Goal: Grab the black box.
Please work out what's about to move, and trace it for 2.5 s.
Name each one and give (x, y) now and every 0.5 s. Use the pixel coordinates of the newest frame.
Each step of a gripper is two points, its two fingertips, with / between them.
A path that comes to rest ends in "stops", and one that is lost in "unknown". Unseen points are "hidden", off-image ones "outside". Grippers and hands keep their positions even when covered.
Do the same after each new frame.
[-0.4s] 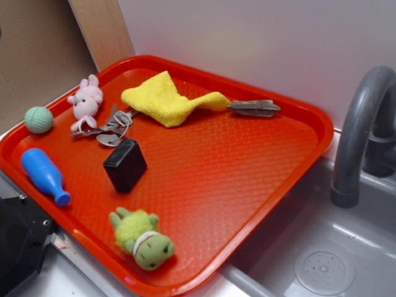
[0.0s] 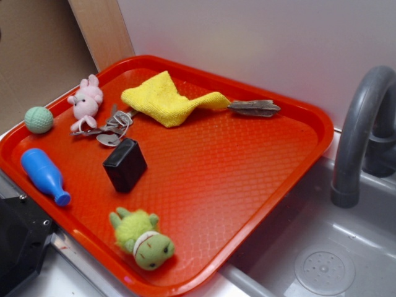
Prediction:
black box: (125, 165) (125, 165) (125, 165) (125, 165) (88, 125) (50, 84)
robot's right gripper: outside (51, 102)/(92, 107) (85, 148)/(123, 157) (115, 163)/(152, 171) (111, 153)/(137, 158) (49, 67)/(67, 75)

